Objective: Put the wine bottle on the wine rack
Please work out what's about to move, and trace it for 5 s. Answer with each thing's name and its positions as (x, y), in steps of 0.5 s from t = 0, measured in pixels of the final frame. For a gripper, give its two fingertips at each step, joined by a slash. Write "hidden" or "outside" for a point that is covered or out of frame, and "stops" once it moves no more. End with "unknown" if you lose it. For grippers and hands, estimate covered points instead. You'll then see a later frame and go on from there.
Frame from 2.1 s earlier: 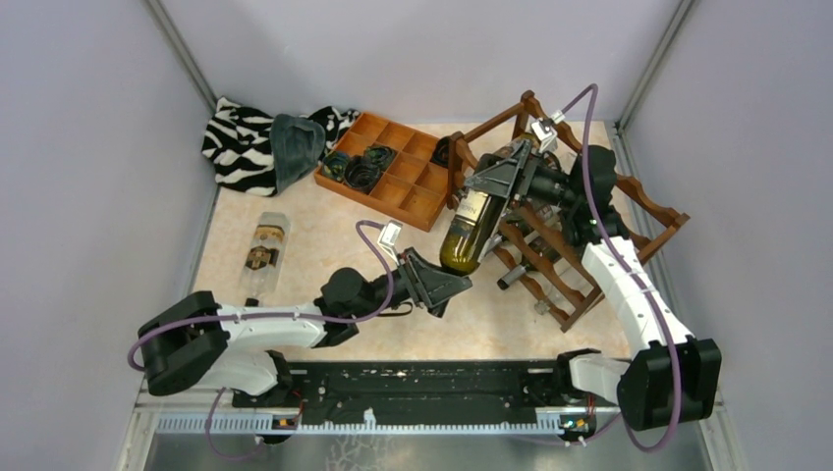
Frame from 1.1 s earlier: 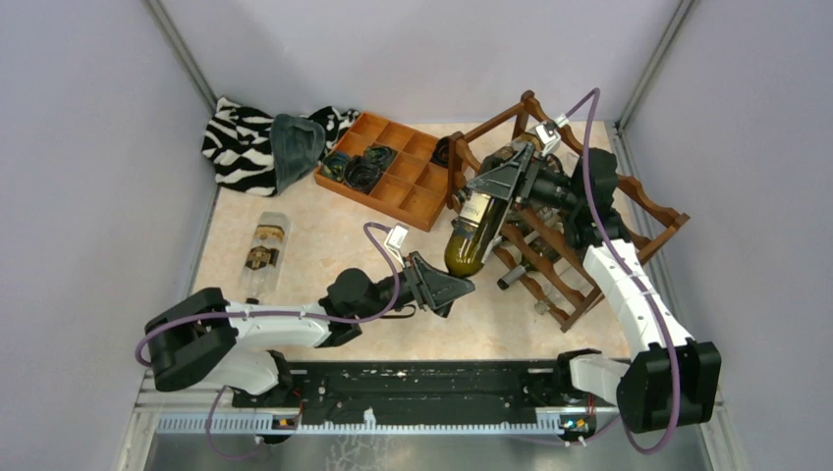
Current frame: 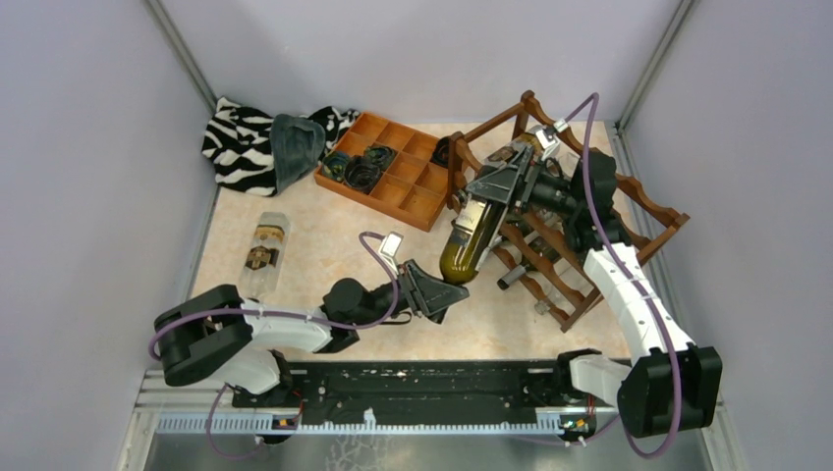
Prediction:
dark green wine bottle: (471, 230) (461, 229) (453, 226) (443, 229) (439, 243) (447, 269) (459, 281) (474, 280) (488, 279) (495, 273) (501, 264)
robot's left gripper: (467, 289)/(468, 291) (459, 288)/(460, 290) (452, 286)/(453, 288) (441, 286)/(442, 288) (426, 295)/(428, 298) (420, 321)/(421, 323) (425, 335)/(427, 336) (440, 330)/(442, 331) (452, 325)/(454, 326) (456, 319)/(459, 321) (461, 309)/(466, 312)
robot's right gripper: (468, 185)/(477, 195) (469, 188)/(479, 196) (470, 191)/(479, 196) (472, 198)/(483, 198) (493, 196)/(508, 191) (524, 178)/(544, 167) (535, 172)/(556, 164) (539, 171)/(560, 163) stops

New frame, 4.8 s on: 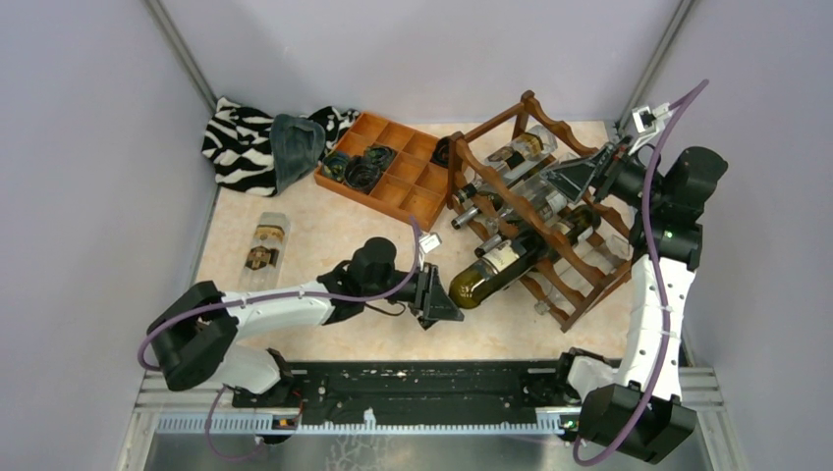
dark green wine bottle: (497, 269) (509, 254) (522, 238) (535, 232) (545, 225) (550, 222) (555, 220) (559, 218) (562, 218) stops
robot's left gripper: (459, 314)/(463, 317) (472, 297)/(477, 301) (484, 281)/(490, 285) (498, 276)/(505, 281) (506, 268)/(514, 273) (513, 265)/(522, 271) (517, 261)/(526, 268) (524, 253)/(533, 261) stops
robot's right gripper: (542, 170)/(562, 163) (543, 170)/(562, 163) (543, 171)/(563, 163) (544, 171)/(563, 163) (544, 170)/(563, 163) (546, 169)/(567, 165) (548, 169)/(570, 168) (552, 169)/(577, 172) (561, 173)/(589, 184) (567, 166)/(596, 180) (569, 165)/(598, 181)

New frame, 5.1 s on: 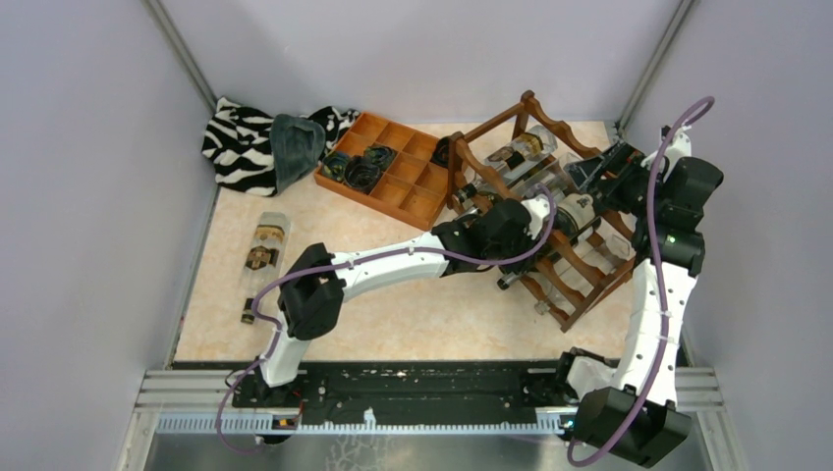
robot's left gripper: (525, 253)/(535, 261) (525, 253)/(535, 261) (525, 252)/(534, 260) (525, 252)/(534, 260) (524, 252)/(533, 260) (524, 252)/(533, 260) (524, 253)/(533, 260) (524, 253)/(533, 260) (525, 253)/(534, 261) (534, 247)/(547, 259) (536, 241)/(553, 256)
robot's right gripper: (569, 165)/(598, 180) (580, 174)/(609, 197) (576, 188)/(599, 217) (574, 190)/(594, 220) (568, 193)/(587, 222) (563, 194)/(583, 223) (558, 197)/(579, 224) (560, 200)/(578, 223) (562, 201)/(579, 224) (570, 198)/(586, 222) (573, 197)/(590, 220)

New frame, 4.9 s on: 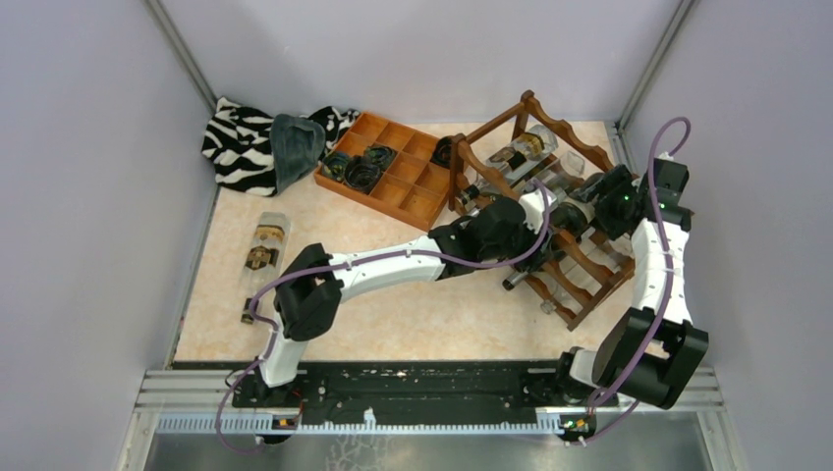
robot's left gripper: (536, 242)/(552, 256) (538, 233)/(557, 249) (534, 231)/(553, 247) (524, 230)/(543, 247) (512, 235)/(531, 252) (502, 243)/(520, 260) (484, 263)/(500, 283) (501, 284)/(512, 306) (513, 278)/(527, 287) (522, 267)/(537, 274) (529, 267)/(536, 270)

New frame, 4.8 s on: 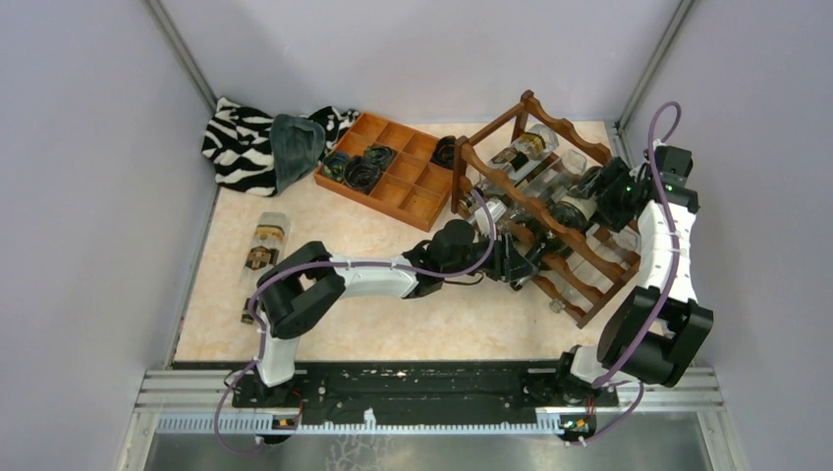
robot's left gripper: (528, 266)/(536, 269) (529, 267)/(536, 269) (529, 265)/(536, 267) (533, 259)/(540, 261) (536, 257)/(542, 260) (539, 255)/(545, 257) stops
robot's right gripper: (572, 195)/(591, 215) (574, 196)/(592, 216) (574, 195)/(593, 216) (578, 190)/(597, 214) (582, 191)/(600, 217) (583, 187)/(603, 215) (581, 188)/(604, 216) (587, 180)/(615, 203) (586, 181)/(629, 170) (577, 236)/(605, 215) (582, 246)/(589, 240)

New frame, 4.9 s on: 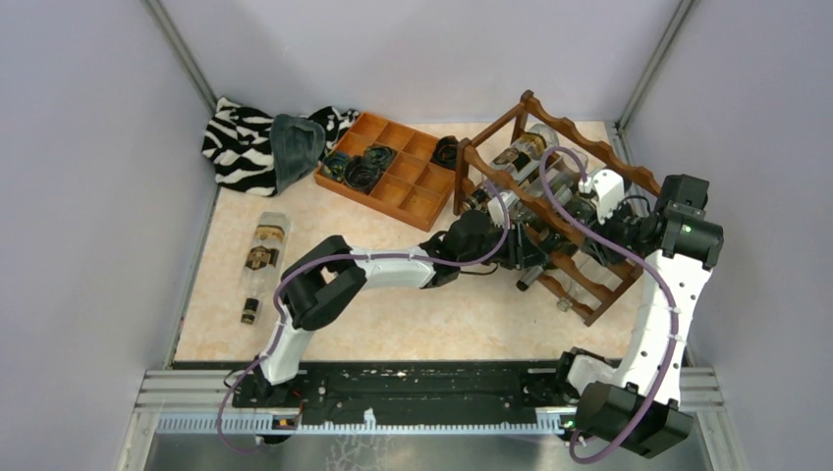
dark green wine bottle: (577, 215) (574, 215) (570, 215) (568, 215) (563, 216) (556, 218) (548, 219) stops
clear bottle with gold label: (263, 260) (263, 260) (263, 260) (263, 260) (263, 260) (263, 260) (263, 260) (263, 260) (263, 260) (270, 257) (315, 261)
wooden wine rack: (573, 208) (570, 208) (568, 208) (566, 208) (562, 207) (557, 206) stops
robot's left gripper: (542, 257)/(549, 259) (542, 257)/(549, 259) (536, 256)/(547, 259) (521, 253)/(546, 263) (507, 249)/(530, 264) (436, 224)/(464, 245) (320, 216)/(354, 216) (241, 231)/(275, 218) (246, 240)/(280, 231) (265, 246)/(287, 241) (301, 245)/(321, 241)
robot's right gripper: (582, 247)/(591, 239) (577, 245)/(582, 241) (572, 244)/(577, 240) (569, 244)/(574, 240) (565, 243)/(570, 239) (546, 238)/(551, 234) (525, 218)/(558, 190) (504, 223)/(525, 189) (500, 234)/(516, 199) (499, 235)/(515, 200) (497, 237)/(509, 206)

